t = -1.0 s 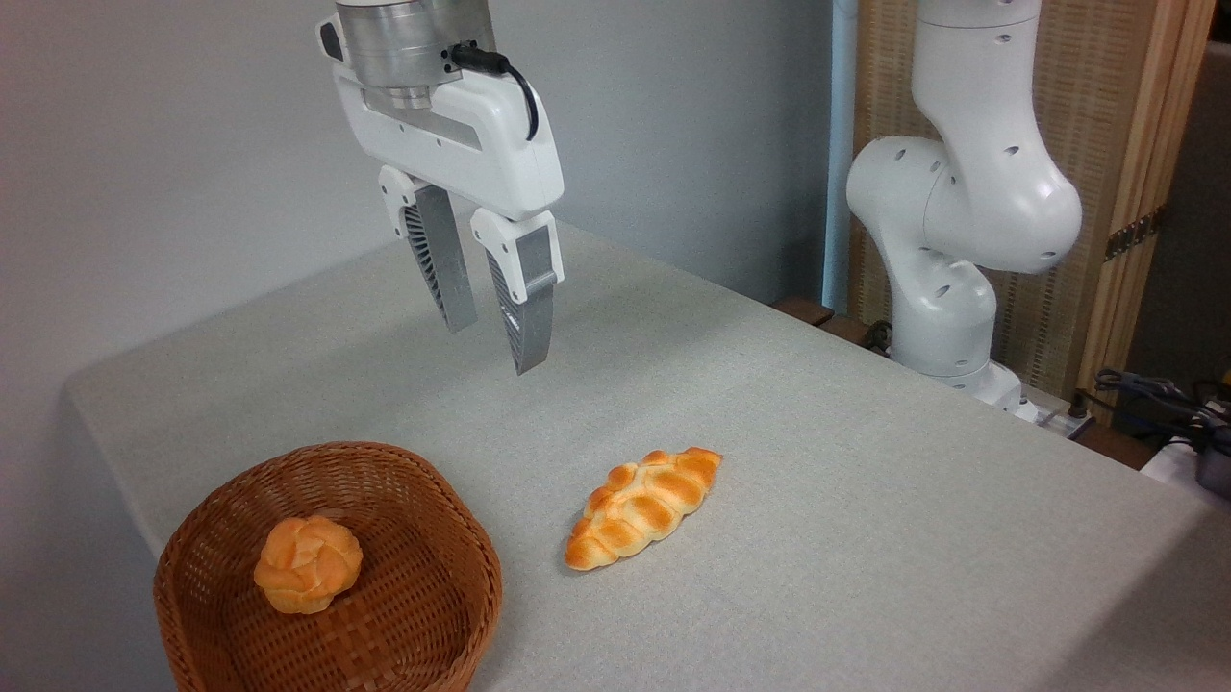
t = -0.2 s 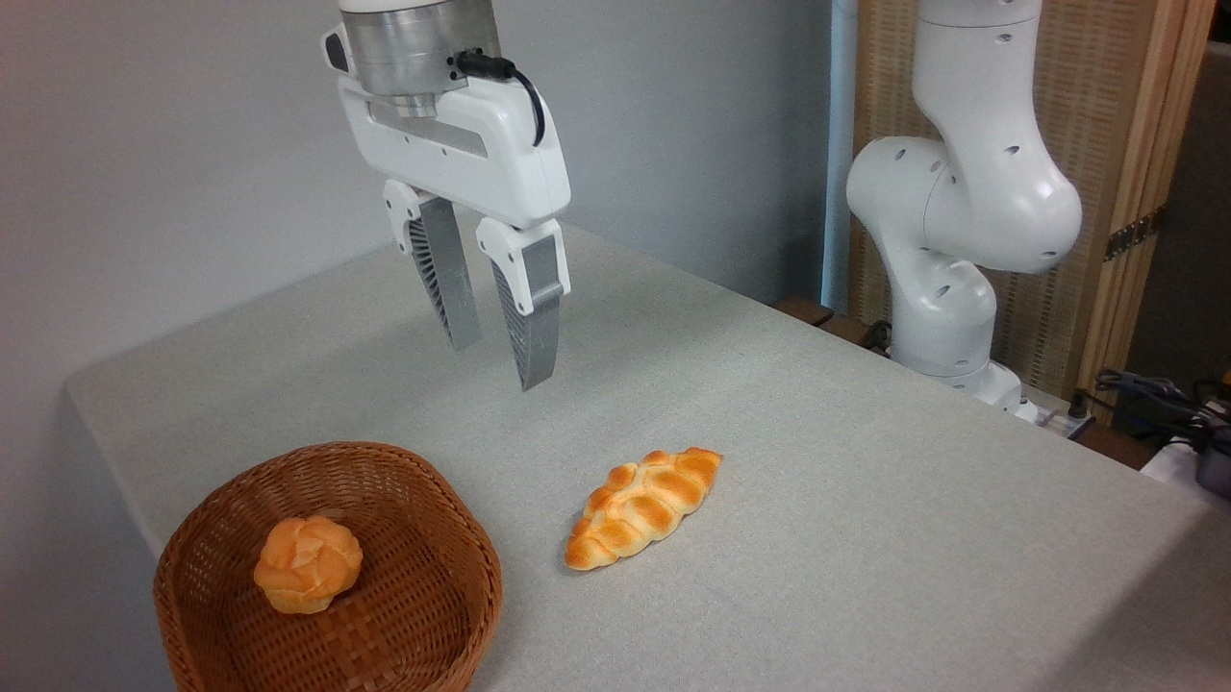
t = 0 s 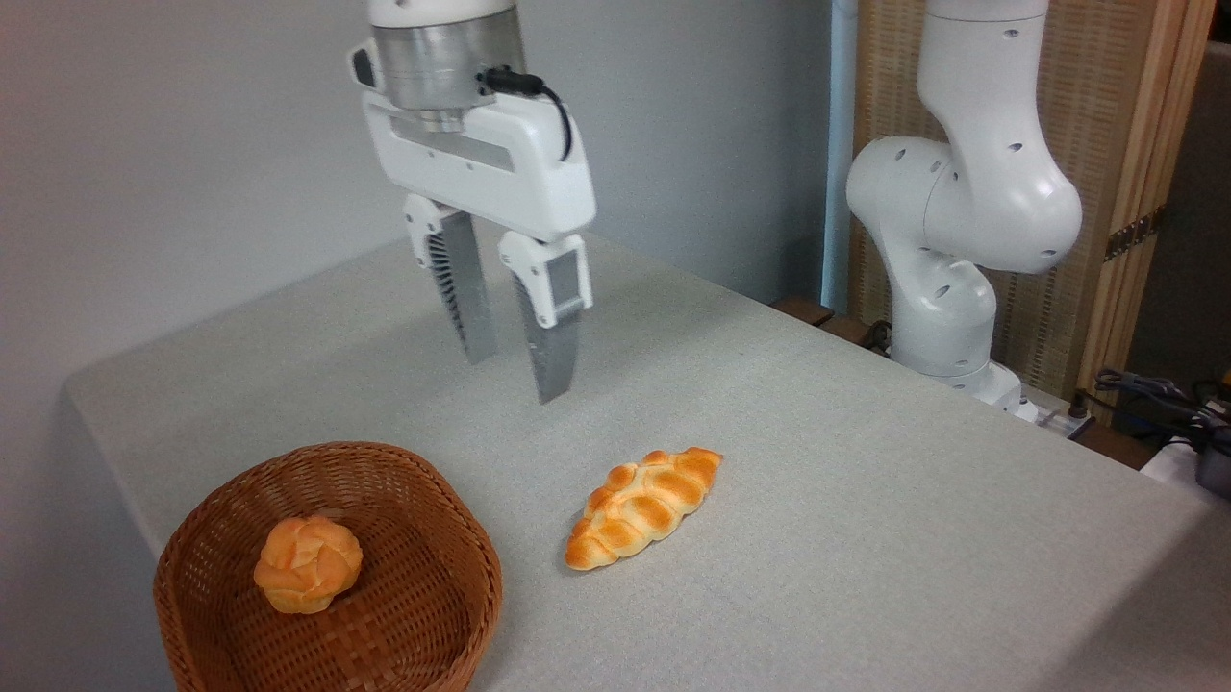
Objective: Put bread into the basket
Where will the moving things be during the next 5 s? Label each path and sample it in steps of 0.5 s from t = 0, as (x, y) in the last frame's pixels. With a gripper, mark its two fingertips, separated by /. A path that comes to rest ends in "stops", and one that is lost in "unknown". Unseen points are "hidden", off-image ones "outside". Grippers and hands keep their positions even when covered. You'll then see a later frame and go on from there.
long braided bread: (640, 506) (640, 506) (640, 506) (640, 506) (640, 506) (640, 506) (638, 502) (573, 469) (461, 457) (410, 537) (360, 617)
white gripper with gray fingers: (483, 358)/(554, 398) (602, 396)/(669, 438) (596, 440)/(662, 486) (604, 461)/(666, 506) (616, 472)/(676, 515) (624, 479)/(682, 523) (627, 481)/(675, 517) (573, 451)/(609, 479) (466, 436)/(497, 466) (416, 508)/(437, 540) (365, 581)/(377, 613)

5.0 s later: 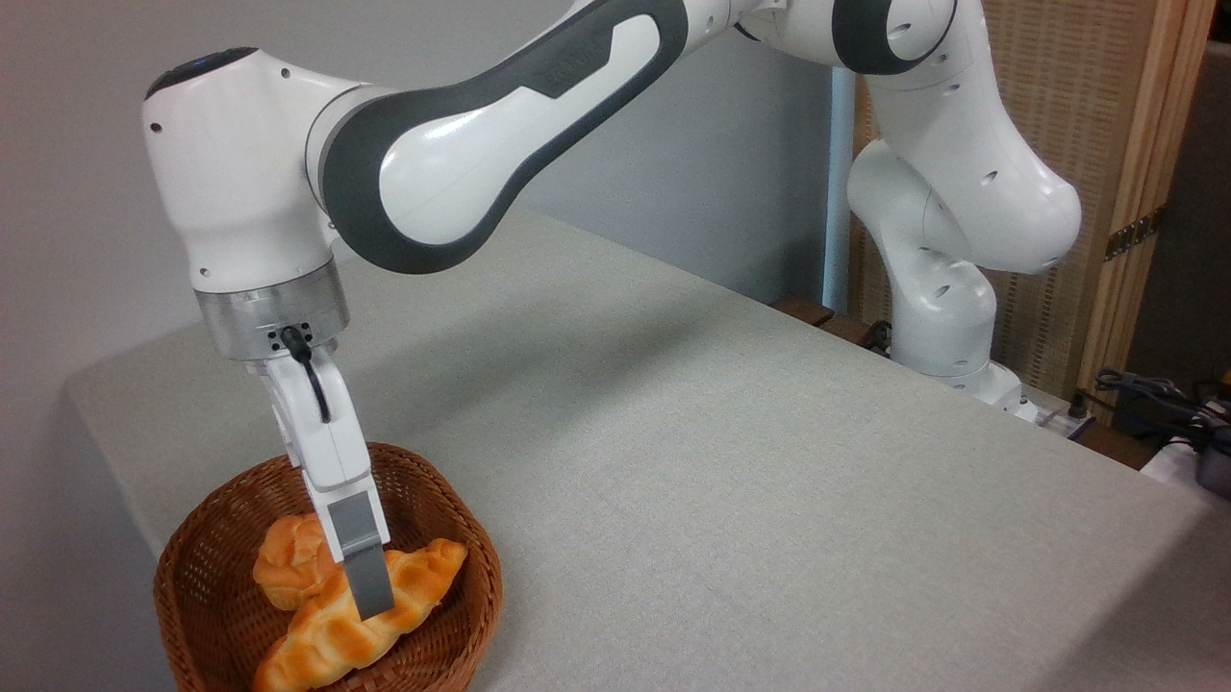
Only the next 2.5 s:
white gripper with gray fingers: (365, 581)/(377, 613) (365, 413)/(425, 459) (456, 334)/(519, 373) (467, 338)/(539, 378) stops

